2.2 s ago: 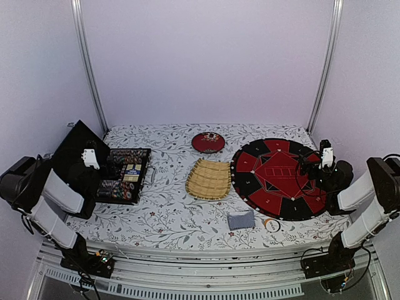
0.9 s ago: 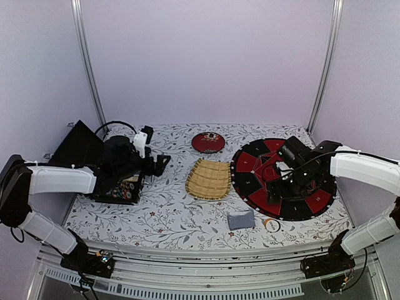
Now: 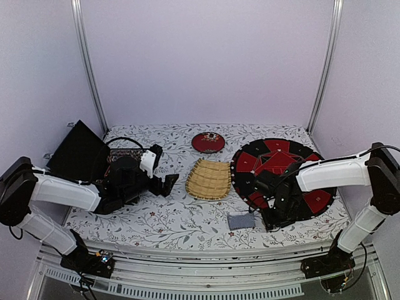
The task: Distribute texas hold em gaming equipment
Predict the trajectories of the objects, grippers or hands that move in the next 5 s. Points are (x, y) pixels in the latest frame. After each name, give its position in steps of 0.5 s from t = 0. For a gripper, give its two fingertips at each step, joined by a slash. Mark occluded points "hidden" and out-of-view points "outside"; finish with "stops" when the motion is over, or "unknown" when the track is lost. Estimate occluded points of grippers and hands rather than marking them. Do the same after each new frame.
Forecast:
robot's left gripper: (158, 165)/(178, 176) (159, 165)/(179, 177) (161, 167)/(180, 179) (161, 167)/(180, 179) (161, 170)/(180, 182) (166, 163)/(184, 173) (178, 152)/(183, 163) (189, 154)/(191, 166) (197, 155)/(198, 164) (195, 147)/(199, 157) (186, 145)/(197, 154)
robot's right gripper: (267, 230)/(281, 226) (269, 228)/(280, 225) (265, 207)/(276, 204) (258, 169)/(263, 168) (241, 161)/(252, 158) (223, 142)/(232, 141) (225, 146)/(233, 145) (228, 147)/(236, 147) (229, 145)/(238, 144) stops

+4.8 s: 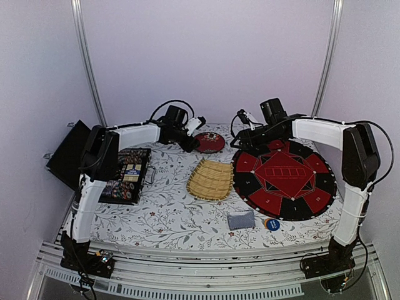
robot's left gripper: (190, 137)/(199, 146) (188, 147)/(199, 157) (195, 147)/(207, 160) (185, 153)/(193, 160) (175, 158)/(186, 165) (183, 153)/(194, 160) (187, 154)/(195, 160) (185, 158)/(191, 162) (169, 187)/(176, 192) (178, 231)/(184, 237) (175, 232)/(187, 249)
robot's right gripper: (231, 146)/(239, 145) (232, 147)/(240, 146) (232, 148)/(240, 146) (232, 148)/(240, 147) (233, 149)/(242, 147) (235, 148)/(243, 146) (235, 148)/(243, 146) (235, 149)/(244, 147) (236, 146)/(245, 145) (239, 142)/(247, 140) (240, 144)/(248, 143)

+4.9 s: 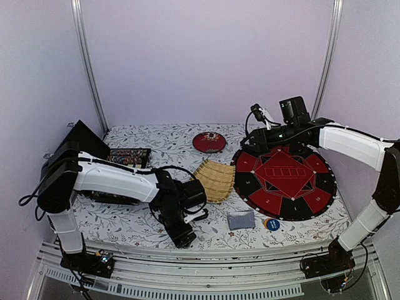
white dealer button: hidden hidden hidden hidden hidden hidden hidden hidden hidden (223, 177) (264, 156)
robot's left gripper: (175, 232)/(187, 249) (179, 233)/(187, 247) (184, 237)/(189, 248) (184, 236)/(189, 246) (186, 230)/(190, 240) (192, 209)/(197, 220) (191, 198)/(196, 210) (191, 194)/(196, 206) (192, 190)/(198, 202) (173, 175)/(189, 195) (160, 165)/(179, 179)
robot's right gripper: (240, 144)/(248, 143) (241, 147)/(249, 145) (241, 147)/(249, 145) (241, 147)/(249, 145) (238, 159)/(246, 159) (218, 179)/(222, 181) (204, 190)/(206, 193) (199, 194)/(201, 198) (199, 196)/(199, 197) (239, 158)/(240, 159) (265, 159)/(266, 159)

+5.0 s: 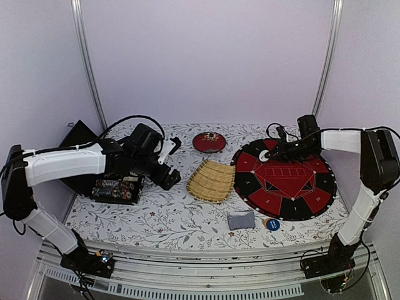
white dealer button: (264, 156) (263, 159) (262, 162) (261, 166) (260, 169) (258, 172) (257, 176) (256, 179) (255, 182) (254, 186) (254, 186)
woven bamboo tray: (212, 181) (209, 177) (207, 173) (204, 169) (202, 165) (199, 161) (196, 157) (194, 153) (191, 149) (189, 145) (189, 145)
red floral plate: (209, 142) (210, 142) (211, 141) (211, 140) (212, 139) (213, 138) (214, 137) (214, 137) stops
robot's left gripper: (161, 166)/(180, 180) (161, 161)/(179, 176) (161, 161)/(178, 175) (157, 166)/(175, 179) (153, 168)/(171, 181) (163, 190)/(166, 192) (174, 206)/(174, 206) (179, 177)/(179, 177) (172, 166)/(172, 166) (176, 149)/(190, 162) (169, 153)/(185, 168)
robot's right gripper: (266, 157)/(266, 157) (257, 182)/(257, 183) (254, 180)/(262, 184) (244, 184)/(244, 184) (223, 187)/(223, 187) (210, 172)/(211, 172) (244, 148)/(244, 148) (257, 138)/(257, 138) (258, 142)/(259, 142) (253, 174)/(270, 171) (268, 220)/(288, 218)

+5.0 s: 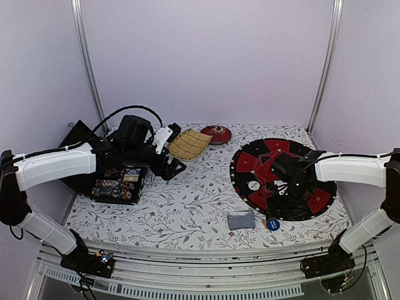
blue small blind button: (273, 225) (273, 225) (273, 227) (274, 227) (274, 217) (267, 162) (263, 158) (259, 153) (256, 150) stops
robot's left gripper: (169, 153)/(185, 168) (168, 153)/(185, 168) (168, 152)/(185, 168) (169, 153)/(185, 168) (169, 153)/(185, 169) (168, 154)/(184, 170) (165, 152)/(182, 168) (165, 153)/(182, 169) (164, 153)/(181, 169) (164, 154)/(180, 170) (161, 155)/(177, 172)
robot's right gripper: (268, 219)/(289, 216) (265, 225)/(280, 223) (266, 226)/(278, 224) (268, 227)/(281, 225) (270, 226)/(282, 224) (261, 150)/(272, 151) (246, 150)/(256, 150) (248, 150)/(257, 150) (253, 149)/(262, 149) (248, 146)/(266, 144) (267, 180)/(290, 177)

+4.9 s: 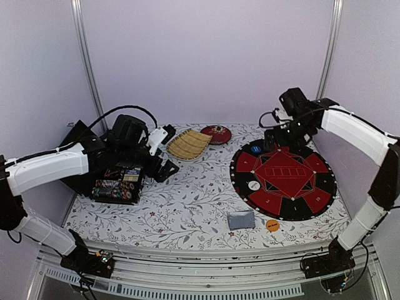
orange big blind button: (273, 226) (273, 226) (274, 226) (273, 226) (271, 224) (270, 223) (269, 222) (269, 223) (270, 226) (272, 235) (274, 238)
robot's right gripper: (265, 149)/(288, 147) (267, 224)/(288, 220) (267, 230)/(282, 227) (266, 229)/(282, 226) (268, 228)/(279, 226) (267, 228)/(282, 224) (263, 224)/(279, 220) (262, 223)/(277, 219) (261, 224)/(274, 220) (266, 237)/(278, 233) (266, 242)/(282, 236)

